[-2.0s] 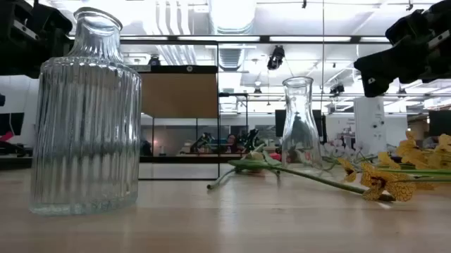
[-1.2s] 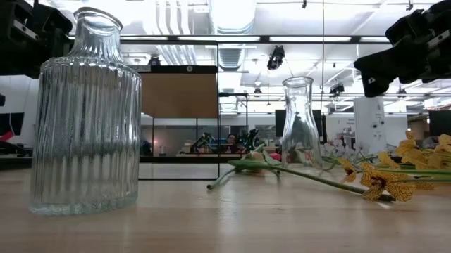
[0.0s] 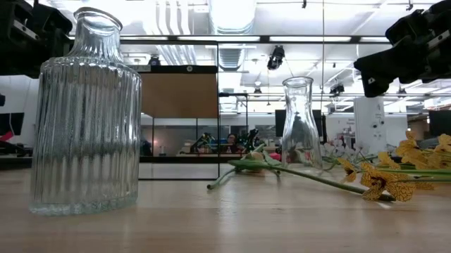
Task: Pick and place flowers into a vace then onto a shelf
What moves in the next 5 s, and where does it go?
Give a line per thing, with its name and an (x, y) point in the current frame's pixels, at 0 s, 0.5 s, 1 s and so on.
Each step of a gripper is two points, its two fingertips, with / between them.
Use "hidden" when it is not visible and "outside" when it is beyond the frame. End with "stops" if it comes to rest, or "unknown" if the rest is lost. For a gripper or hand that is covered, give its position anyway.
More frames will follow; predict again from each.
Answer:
right gripper: (354, 64)/(356, 67) (354, 64)/(356, 67) (354, 64)/(356, 67) (354, 64)/(356, 67) (354, 64)/(356, 67) (354, 64)/(356, 67) (354, 64)/(356, 67) (354, 64)/(356, 67) (353, 61)/(354, 65) (347, 52)/(347, 58) (341, 42)/(340, 52)

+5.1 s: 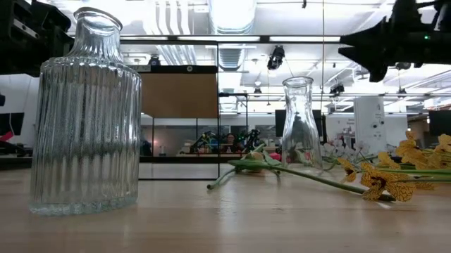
white flower bunch: (342, 156) (342, 156) (342, 156) (342, 156) (342, 156) (342, 156) (342, 156) (340, 148) (329, 116) (302, 65) (279, 36)
right gripper: (340, 40)/(338, 51) (343, 66)/(336, 70) (346, 92)/(335, 90) (350, 120)/(334, 114) (356, 153)/(337, 151) (357, 167)/(341, 166) (353, 167)/(347, 166) (352, 157)/(348, 157) (339, 120)/(335, 118) (312, 74)/(309, 72) (287, 48)/(285, 45)

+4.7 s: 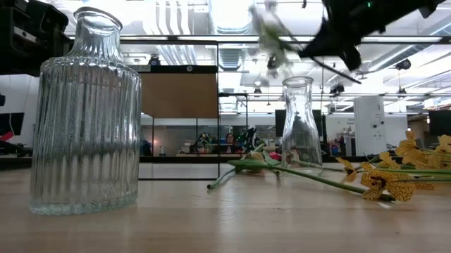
white flower bunch: (290, 44) (272, 32) (254, 20) (258, 24) (263, 34) (269, 44) (285, 61) (285, 62) (283, 63) (276, 62) (276, 62)
right gripper: (300, 56)/(298, 53) (278, 42)/(277, 39) (256, 28)/(255, 25) (259, 30)/(258, 28) (266, 41)/(265, 38) (275, 31)/(275, 35) (297, 5)/(299, 27) (316, 13)/(318, 35) (349, 27)/(353, 48) (405, 62)/(402, 46) (407, 14)/(403, 7)

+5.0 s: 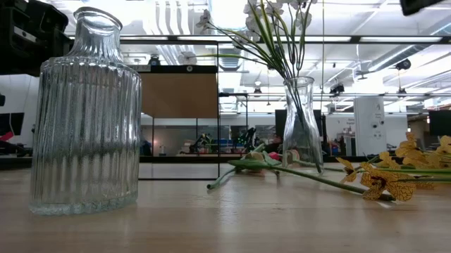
yellow flower bunch: (417, 171) (416, 170) (416, 170) (416, 166) (412, 162) hidden hidden hidden hidden (304, 1) (306, 10)
right gripper: (407, 14)/(403, 7) outside outside outside outside outside outside outside outside outside (300, 4)/(300, 1)

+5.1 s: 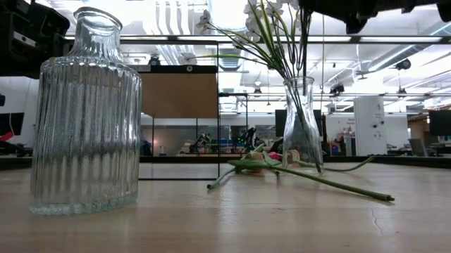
yellow flower bunch: (307, 13) (311, 35) (308, 34) (307, 55) (306, 61) (306, 66) (306, 67) (306, 67) (306, 67) (302, 65) (295, 62)
right gripper: (300, 4)/(300, 1) (304, 40)/(303, 37) (300, 32)/(299, 29) (304, 33)/(311, 49) (320, 29)/(324, 48) (335, 25)/(337, 47) (365, 46)/(370, 65) (374, 91)/(359, 91) (357, 118)/(336, 113) (339, 133)/(320, 128) (329, 142)/(314, 138)

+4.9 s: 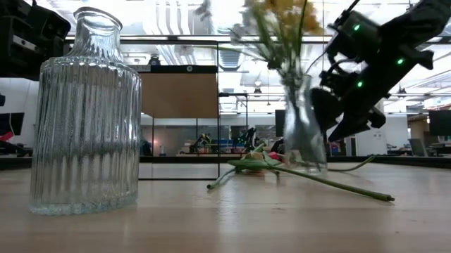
white flower bunch: (273, 58) (267, 59) (261, 60) (256, 61) stops
smooth tapered glass vase: (303, 127) (297, 127) (291, 127) (285, 126) stops
red tulip: (314, 162) (318, 163) (322, 163) (326, 164) (347, 164) (371, 164) (391, 165) (392, 166) stops
pale peach tulip: (292, 174) (287, 174) (283, 174) (278, 174) stops
right gripper: (330, 140)/(314, 136) (327, 149)/(315, 145) (324, 158)/(316, 155) (321, 167)/(316, 164) (348, 169)/(345, 167) (391, 170)/(387, 169) (426, 172)/(421, 171) (433, 175)/(427, 173) (413, 165)/(403, 163) (378, 153)/(367, 151) (366, 169)/(360, 167)

